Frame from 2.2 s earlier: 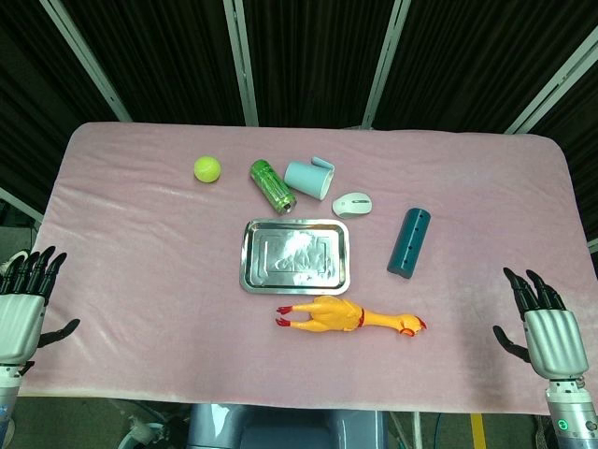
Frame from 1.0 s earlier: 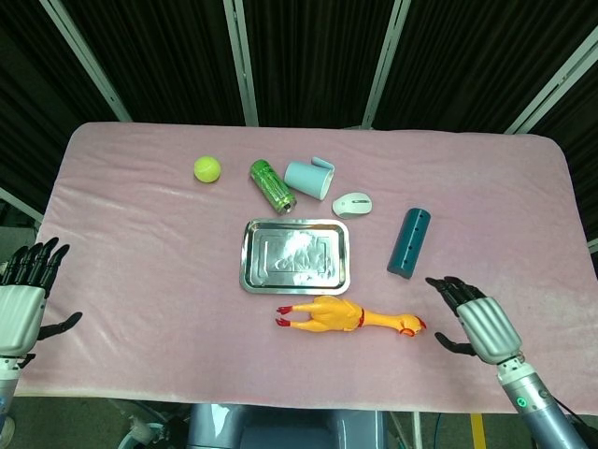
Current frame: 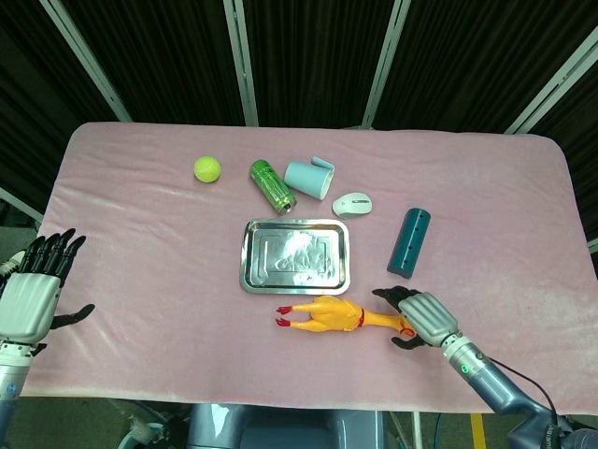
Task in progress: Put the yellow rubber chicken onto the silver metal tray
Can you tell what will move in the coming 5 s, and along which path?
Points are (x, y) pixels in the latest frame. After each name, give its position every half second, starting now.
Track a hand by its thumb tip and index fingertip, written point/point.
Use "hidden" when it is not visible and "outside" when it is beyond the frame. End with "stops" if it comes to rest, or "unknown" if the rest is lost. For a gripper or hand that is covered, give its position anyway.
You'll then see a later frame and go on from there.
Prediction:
yellow rubber chicken: (346, 317) (346, 317) (345, 317) (344, 317) (343, 315) (350, 316) (336, 310) (309, 297) (290, 289) stops
left robot hand: (93, 306)/(85, 237) (90, 307)/(79, 239) (89, 308)/(78, 239) (92, 308)/(82, 240) (96, 309)/(90, 240) (125, 311)/(127, 243) (169, 313)/(182, 245) (216, 310)/(237, 248) (246, 304)/(265, 254) (266, 307)/(283, 259) (271, 302)/(284, 266)
right robot hand: (392, 339)/(373, 292) (379, 334)/(363, 298) (374, 329)/(365, 304) (373, 327)/(369, 311) (373, 326)/(372, 311) (382, 328)/(381, 313) (370, 321)/(368, 306) (343, 308)/(341, 293) (324, 299)/(323, 284) stops

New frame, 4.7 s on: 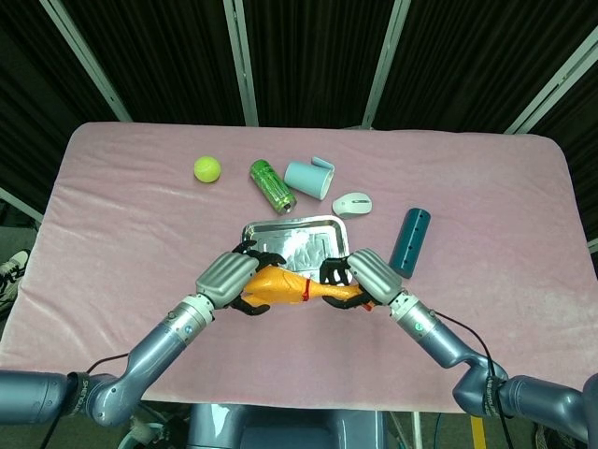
yellow rubber chicken: (288, 287) (291, 290) (292, 289) (295, 287) (297, 284) (299, 286) (301, 286) (304, 281) (308, 276) (295, 267) (279, 259)
left robot hand: (269, 307)/(285, 262) (272, 298)/(284, 269) (274, 295)/(286, 269) (274, 302)/(284, 254) (277, 302)/(285, 248) (282, 293)/(287, 263) (282, 291)/(287, 264) (279, 294)/(284, 244) (269, 292)/(268, 227) (238, 281)/(229, 210) (211, 276)/(197, 204)
right robot hand: (323, 297)/(322, 283) (325, 298)/(324, 284) (327, 298)/(327, 284) (329, 294)/(329, 280) (331, 293)/(331, 279) (332, 293)/(332, 279) (333, 292)/(334, 278) (337, 289)/(338, 276) (342, 285)/(343, 272) (328, 275)/(329, 263) (309, 266)/(311, 254)

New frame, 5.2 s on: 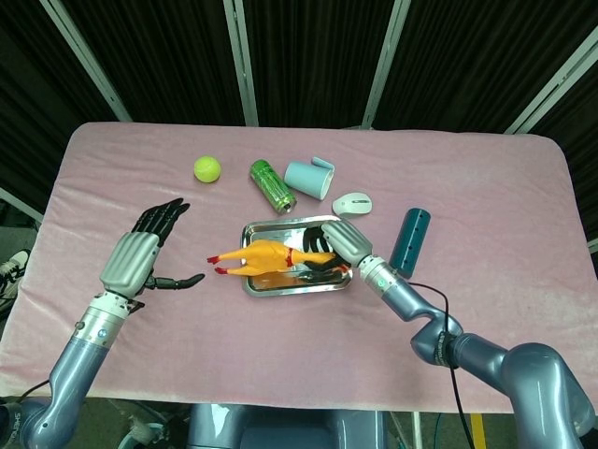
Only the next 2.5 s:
yellow rubber chicken: (275, 257) (285, 257) (292, 250) (298, 261) stops
left robot hand: (204, 276)/(189, 205) (206, 275)/(192, 205) (208, 275)/(193, 204) (206, 273)/(192, 201) (161, 272)/(142, 203) (118, 301)/(92, 235)
right robot hand: (305, 263)/(306, 251) (315, 260)/(304, 228) (323, 256)/(310, 204) (330, 259)/(315, 199) (402, 227)/(401, 184) (480, 277)/(482, 239)

